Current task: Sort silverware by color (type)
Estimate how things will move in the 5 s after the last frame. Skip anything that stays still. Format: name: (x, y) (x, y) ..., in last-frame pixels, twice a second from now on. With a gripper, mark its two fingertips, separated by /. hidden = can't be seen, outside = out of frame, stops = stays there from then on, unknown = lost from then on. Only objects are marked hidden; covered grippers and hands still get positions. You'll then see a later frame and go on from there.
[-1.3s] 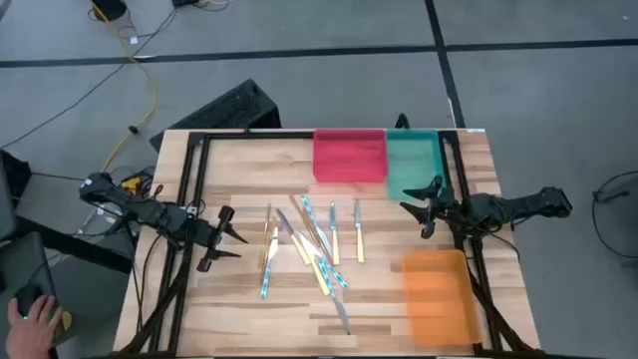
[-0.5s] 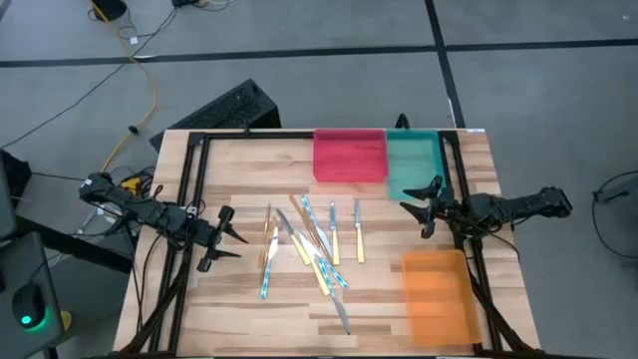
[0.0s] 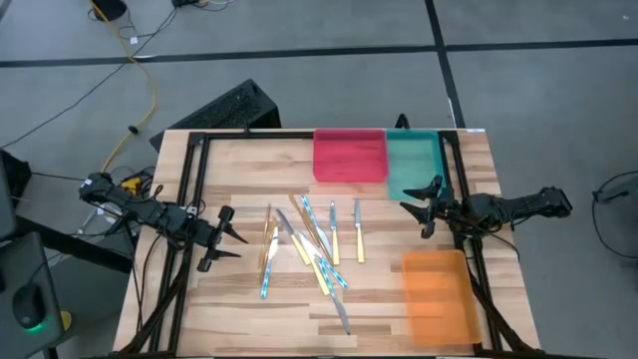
robot's left gripper: (248, 245)/(243, 257) (248, 245)/(243, 257) (250, 237)/(246, 249) (250, 236)/(246, 248) (250, 235)/(247, 246) (250, 234)/(247, 246) (250, 234)/(247, 245) (251, 233)/(248, 245) (251, 232)/(248, 244) stops
robot's right gripper: (400, 204)/(403, 191) (400, 204)/(403, 191) (401, 201)/(402, 192) (415, 182)/(411, 179) (409, 182)/(409, 179) (414, 175)/(413, 169) (369, 189)/(377, 181) (354, 214)/(365, 209) (357, 229)/(369, 224) (358, 233)/(370, 229) (360, 236)/(367, 234)

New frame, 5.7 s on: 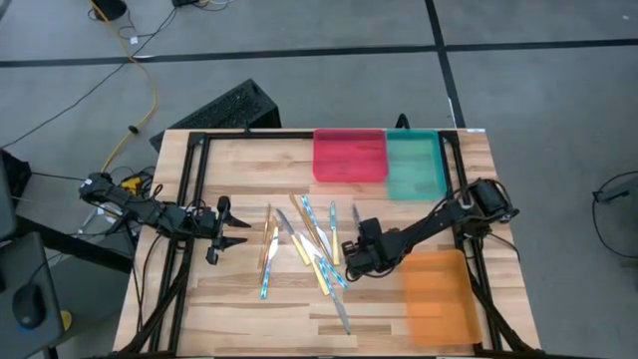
yellow-handled knife: (362, 235) (366, 232) (398, 255) (410, 273) (422, 290) (426, 300) stops
robot's right gripper: (362, 236)/(364, 235) (365, 233)/(367, 232) (397, 254)/(400, 253) (423, 287)/(426, 285) (431, 294)/(434, 293) (427, 300)/(437, 296) (428, 300)/(439, 295) (385, 228)/(393, 223) (335, 218)/(342, 215) (331, 228)/(339, 224) (330, 234)/(338, 229)

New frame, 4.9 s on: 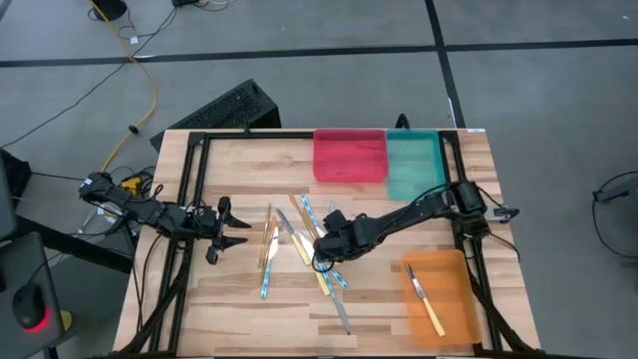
yellow-handled knife: (334, 234) (334, 236) (333, 237) (334, 238) (337, 237) (344, 236) (377, 247) (421, 275) (440, 293) (443, 306) (443, 314)
robot's right gripper: (331, 233)/(338, 228) (333, 234)/(341, 230) (331, 237)/(339, 233) (337, 240)/(342, 238) (340, 240)/(342, 238) (345, 233)/(346, 231) (387, 246)/(390, 245) (430, 282)/(433, 281) (445, 292)/(448, 291) (446, 307)/(449, 306) (447, 313)/(450, 312)

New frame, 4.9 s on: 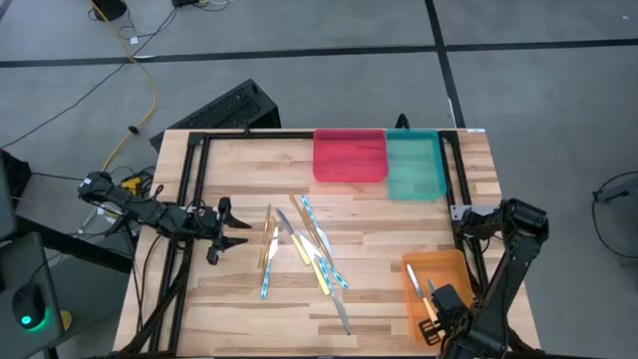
yellow-handled knife: (444, 315) (442, 309) (440, 304) (439, 301) (440, 303) (441, 302) (445, 294) stops
robot's right gripper: (447, 314)/(450, 312) (447, 313)/(450, 312) (441, 303)/(444, 302) (439, 300)/(442, 299) (439, 303)/(443, 302) (439, 306)/(445, 303) (436, 306)/(445, 302) (432, 307)/(441, 303) (383, 292)/(391, 286) (323, 254)/(329, 246) (314, 225)/(321, 219)

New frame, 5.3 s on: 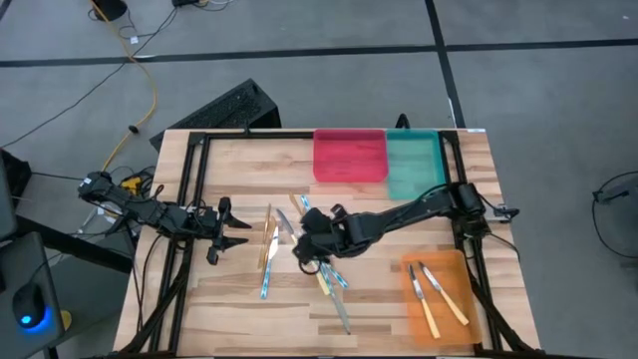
robot's right gripper: (304, 229)/(310, 223) (302, 231)/(307, 224) (318, 231)/(323, 222) (334, 219)/(339, 212) (328, 226)/(333, 220) (311, 235)/(314, 227) (310, 232)/(313, 225) (310, 232)/(313, 225) (309, 234)/(313, 225) (309, 236)/(313, 226) (314, 233)/(319, 224)

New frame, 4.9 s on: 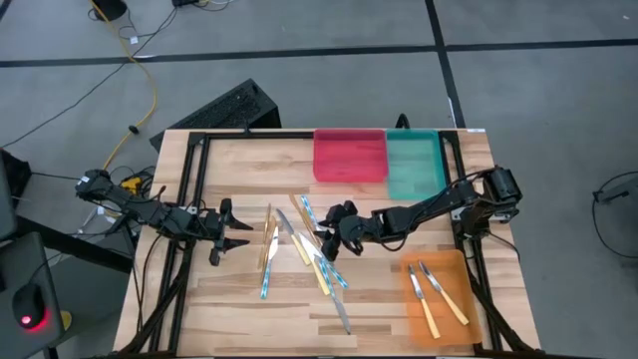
robot's right gripper: (313, 233)/(319, 224) (314, 234)/(319, 225) (319, 228)/(326, 220) (320, 233)/(327, 225) (317, 233)/(324, 225) (318, 229)/(326, 221) (317, 219)/(325, 212) stops

